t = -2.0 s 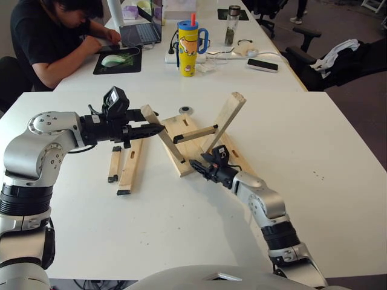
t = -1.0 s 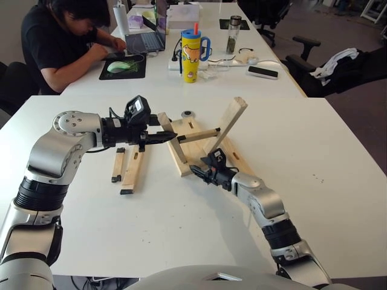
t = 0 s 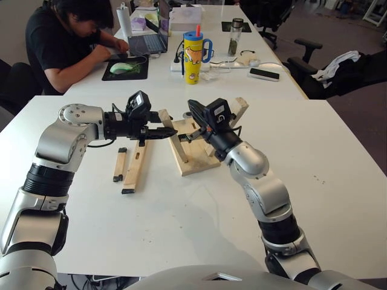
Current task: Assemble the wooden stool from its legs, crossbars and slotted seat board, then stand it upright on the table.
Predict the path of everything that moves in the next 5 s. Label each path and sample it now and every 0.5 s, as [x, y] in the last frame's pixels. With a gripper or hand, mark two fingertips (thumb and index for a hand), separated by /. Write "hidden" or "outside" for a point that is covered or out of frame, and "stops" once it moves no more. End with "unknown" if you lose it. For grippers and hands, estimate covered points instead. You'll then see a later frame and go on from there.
long wooden leg: [174, 136] [175, 136] [175, 134] [174, 132] [174, 130] [172, 128] [170, 128] [171, 131] [173, 133] [173, 132] [166, 127]
short wooden crossbar with black ends: [200, 135] [201, 135] [201, 135] [201, 134] [201, 133] [199, 131] [198, 131] [198, 134] [200, 135] [199, 134] [193, 132]
left gripper: [172, 118]/[178, 132] [173, 118]/[179, 131] [174, 116]/[178, 129] [173, 114]/[176, 127] [173, 112]/[175, 125] [157, 116]/[162, 132] outside [174, 70]/[178, 72] [177, 73]/[181, 74] [126, 62]/[129, 62] [130, 96]/[133, 97]
right gripper: [188, 101]/[192, 100] [193, 99]/[197, 98] [198, 101]/[201, 99] [200, 106]/[204, 105] [199, 147]/[203, 145] [198, 156]/[202, 154] [197, 156]/[201, 155] [194, 159]/[198, 158] [194, 159]/[198, 157] [190, 159]/[193, 158] [183, 156]/[187, 154]
hand on the left: [108, 52]/[111, 56] [108, 52]/[111, 56] [107, 52]/[110, 55] [105, 50]/[108, 54] [105, 50]/[108, 53] [100, 45]/[103, 48] [98, 44]/[101, 48] [99, 49]/[102, 53] [101, 48]/[104, 52] [99, 47]/[102, 50] [101, 45]/[104, 49]
hand on the right: [119, 49]/[123, 53] [119, 49]/[123, 53] [118, 48]/[123, 52] [116, 47]/[121, 52] [116, 47]/[120, 51] [112, 42]/[116, 46] [110, 42]/[114, 45] [110, 46]/[115, 50] [112, 45]/[116, 49] [111, 44]/[115, 48] [113, 42]/[117, 46]

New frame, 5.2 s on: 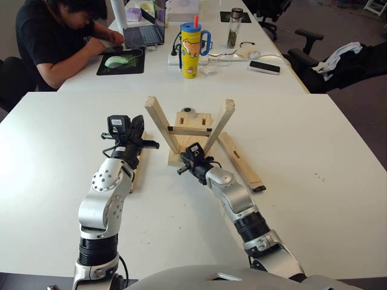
slotted wooden seat board: [190, 138] [190, 138] [190, 138] [190, 137] [190, 136] [185, 141] [176, 149] [175, 151] [177, 151] [184, 160] [190, 167]
long wooden leg: [163, 125] [161, 124] [162, 124] [161, 124] [161, 123] [150, 121] [133, 120] [130, 120] [133, 120] [147, 119] [163, 116]
long wooden leg: [219, 127] [216, 127] [218, 126] [217, 126] [216, 125] [198, 132] [168, 145] [161, 148] [162, 148] [186, 126] [211, 111]
short wooden crossbar with black ends: [190, 131] [188, 130] [189, 130] [189, 130] [188, 129] [174, 131] [151, 134] [148, 135] [149, 135] [168, 125] [187, 119]
left gripper: [139, 115]/[142, 116] [133, 109]/[136, 110] [139, 106]/[142, 107] [134, 111]/[137, 111] [128, 115]/[131, 116] [112, 111]/[115, 113] [105, 114]/[107, 117] [132, 146]/[134, 149] [155, 181]/[157, 184] [161, 170]/[164, 173] [165, 154]/[168, 157]
right gripper: [180, 154]/[184, 152] [218, 145]/[221, 144] [257, 106]/[261, 105] [244, 109]/[247, 107] [230, 112]/[233, 110] [203, 123]/[205, 121] [189, 136]/[191, 133] [209, 136]/[212, 134] [207, 141]/[209, 138] [196, 169]/[197, 167] [183, 190]/[184, 187]

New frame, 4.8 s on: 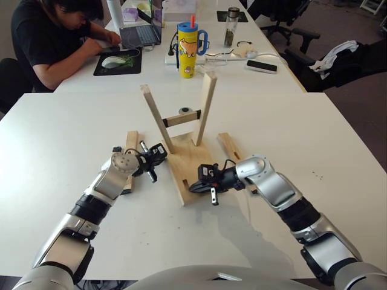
long wooden leg: [158, 118] [171, 113] stops
long wooden leg: [204, 109] [220, 114] [219, 114] stops
short wooden crossbar with black ends: [182, 118] [195, 119] stops
short wooden crossbar with black ends: [114, 164] [114, 164] [114, 164] [114, 164] [114, 164] [114, 164] [114, 164] [112, 156] [131, 106] [183, 71] [210, 109]
left gripper: [163, 156]/[166, 159] [168, 151]/[171, 153] [134, 136]/[136, 139] [99, 122]/[102, 124] [102, 138]/[104, 140] [113, 161]/[115, 164] [112, 166]/[122, 164] [107, 159]/[117, 157] [122, 110]/[135, 113] [173, 74]/[186, 84] [203, 107]/[213, 118]
right gripper: [189, 190]/[189, 188] [174, 188]/[175, 186] [191, 173]/[192, 170] [208, 157]/[209, 154] [222, 142]/[230, 138] [236, 127]/[250, 122] [232, 129]/[249, 123] [238, 125]/[256, 121] [250, 104]/[263, 101] [243, 82]/[248, 78] [226, 84]/[233, 80]

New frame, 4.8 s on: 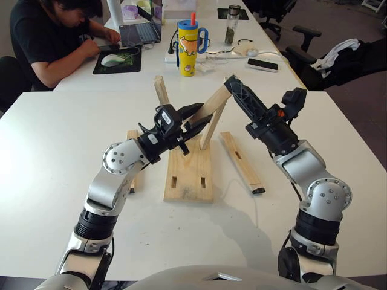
short wooden crossbar with black ends: [210, 105] [209, 114] [223, 127] [245, 136] [252, 140] [248, 141] stops
left gripper: [203, 104]/[213, 115] [203, 111]/[212, 122] [181, 92]/[197, 105] [170, 92]/[186, 100] [164, 92]/[181, 98] [164, 92]/[181, 99] [165, 92]/[182, 99] stops
right gripper: [227, 82]/[234, 77] [225, 89]/[232, 85] [232, 107]/[240, 104] [253, 119]/[261, 116] [258, 124]/[265, 122] [250, 127]/[258, 125] [244, 131]/[256, 129] [243, 125]/[255, 124] [245, 114]/[253, 113] [246, 103]/[251, 102] [258, 85]/[262, 83]

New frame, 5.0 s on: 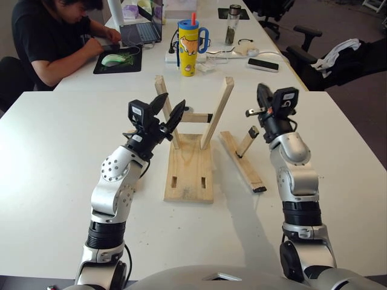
short wooden crossbar with black ends: [247, 143] [247, 143] [247, 143] [247, 143] [247, 143] [247, 143] [265, 127] [312, 51] [267, 84] [256, 95] [254, 103]
long wooden leg: [242, 163] [242, 163] [242, 163] [242, 163] [242, 162] [241, 162] [255, 145] [259, 59] [221, 104] [213, 117] [213, 128]
left gripper: [168, 92]/[185, 100] [169, 92]/[186, 99] [167, 91]/[184, 98] [163, 95]/[186, 104] [165, 101]/[191, 112] [172, 109]/[198, 120] [177, 109]/[202, 122] [184, 93]/[203, 100] [196, 103]/[207, 107] [199, 104]/[210, 105] [195, 108]/[206, 110]
right gripper: [258, 85]/[262, 83] [249, 97]/[253, 97] [256, 83]/[260, 83] [247, 140]/[255, 137] [241, 166]/[252, 160] [238, 171]/[251, 163] [251, 154]/[264, 149] [253, 89]/[267, 88] [227, 131]/[237, 123] [223, 144]/[231, 133] [224, 153]/[231, 141]

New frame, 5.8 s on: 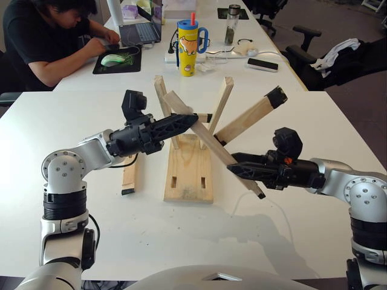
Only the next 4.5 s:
slotted wooden seat board: [189, 167] [189, 167] [191, 161] [192, 155] stops
long wooden leg: [167, 112] [167, 112] [166, 108] [164, 104] stops
long wooden leg: [217, 113] [217, 113] [213, 106] [210, 100] stops
short wooden crossbar with black ends: [192, 118] [192, 118] [190, 112] [187, 106] stops
short wooden crossbar with black ends: [250, 117] [198, 112] [191, 107] [185, 101] [191, 122] [196, 130] [194, 130] [197, 137] [199, 143] [201, 148]
long wooden leg: [213, 144] [168, 134] [162, 126] [156, 119] [162, 132] [166, 138] [164, 137] [166, 142] [168, 147] [170, 152]
left gripper: [189, 114]/[198, 117] [147, 111]/[155, 112] [145, 105]/[152, 108] [143, 98]/[149, 104] [156, 112]/[163, 123] [162, 118]/[168, 131] [161, 117]/[166, 130] [164, 124]/[168, 138] [166, 136]/[171, 151] [167, 149]/[175, 164]
right gripper: [227, 167]/[232, 154] [226, 189]/[226, 170] [220, 177]/[227, 159] [215, 164]/[228, 147] [211, 143]/[224, 140] [195, 154]/[207, 151] [193, 158]/[205, 153] [192, 159]/[204, 154] stops

